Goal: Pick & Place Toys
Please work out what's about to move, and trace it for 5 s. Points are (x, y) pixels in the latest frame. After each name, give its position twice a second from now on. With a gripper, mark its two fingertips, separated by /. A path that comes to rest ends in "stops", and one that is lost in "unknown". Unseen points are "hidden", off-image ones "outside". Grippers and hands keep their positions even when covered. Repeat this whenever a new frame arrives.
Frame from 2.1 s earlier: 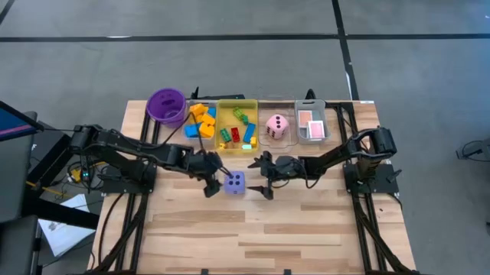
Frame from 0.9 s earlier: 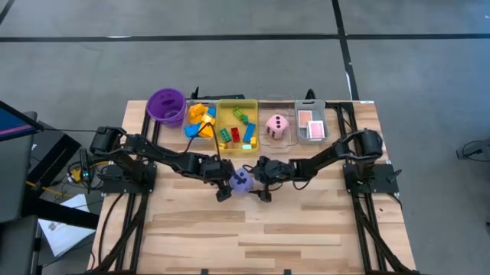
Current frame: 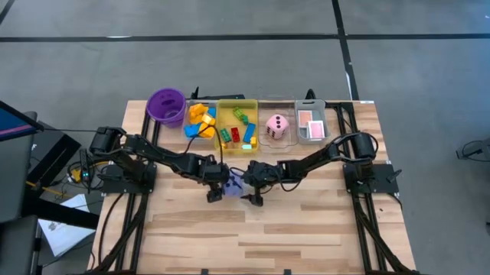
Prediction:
robot's left gripper: (220, 173)/(224, 188) (215, 167)/(219, 183) (219, 170)/(222, 185) (222, 169)/(226, 185) (221, 169)/(226, 184) (219, 169)/(225, 184) (214, 170)/(220, 184) (208, 174)/(214, 188) (208, 174)/(215, 187) (215, 173)/(222, 186) (223, 174)/(230, 187)
robot's right gripper: (240, 198)/(240, 179) (245, 203)/(245, 185) (243, 198)/(244, 179) (240, 198)/(241, 180) (243, 197)/(245, 179) (244, 201)/(246, 183) (245, 201)/(249, 185) (246, 201)/(249, 184) (250, 203)/(253, 185) (243, 199)/(249, 181) (242, 197)/(248, 179)

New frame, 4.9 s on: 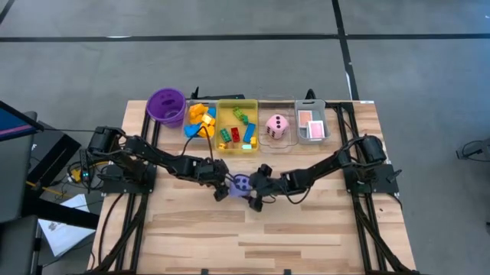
large purple die: (240, 186) (239, 186) (238, 186) (241, 163) (266, 133) (278, 127) (270, 134) stops
robot's left gripper: (224, 174)/(231, 187) (224, 174)/(231, 187) (221, 173)/(228, 186) (209, 161)/(217, 174) (201, 148)/(209, 160) (203, 150)/(211, 163) (209, 156)/(218, 167) (230, 153)/(237, 162) (208, 154)/(207, 162) (203, 163)/(204, 177) (199, 163)/(194, 176)
robot's right gripper: (242, 196)/(248, 179) (241, 196)/(246, 179) (241, 195)/(245, 180) (238, 187)/(243, 172) (263, 134)/(276, 125) (274, 134)/(289, 129) (277, 147)/(292, 140) (281, 160)/(286, 142) (331, 155)/(332, 141) (347, 167)/(337, 145) (341, 179)/(328, 158)

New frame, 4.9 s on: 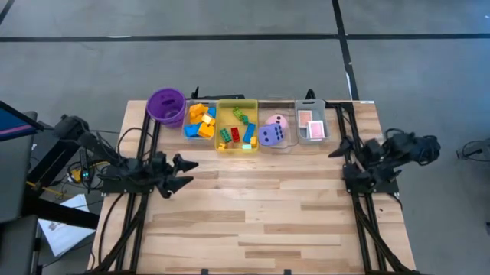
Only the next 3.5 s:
robot's left gripper: (198, 165)/(193, 177) (203, 153)/(198, 166) (204, 149)/(200, 161) stops
robot's right gripper: (341, 179)/(328, 158) (322, 179)/(312, 161) (316, 179)/(307, 161) stops

